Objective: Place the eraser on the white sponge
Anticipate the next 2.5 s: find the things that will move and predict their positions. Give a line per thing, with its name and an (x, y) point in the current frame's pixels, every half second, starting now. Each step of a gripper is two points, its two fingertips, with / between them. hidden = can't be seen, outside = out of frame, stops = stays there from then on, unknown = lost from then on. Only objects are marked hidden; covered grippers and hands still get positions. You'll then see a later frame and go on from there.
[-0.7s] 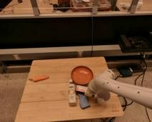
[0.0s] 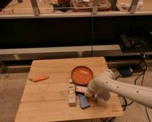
robot's right gripper: (88, 92)/(87, 97) (88, 92)/(87, 97) (88, 92)/(87, 97) (89, 90)/(87, 99) (89, 90)/(87, 99) (89, 89)/(87, 101)

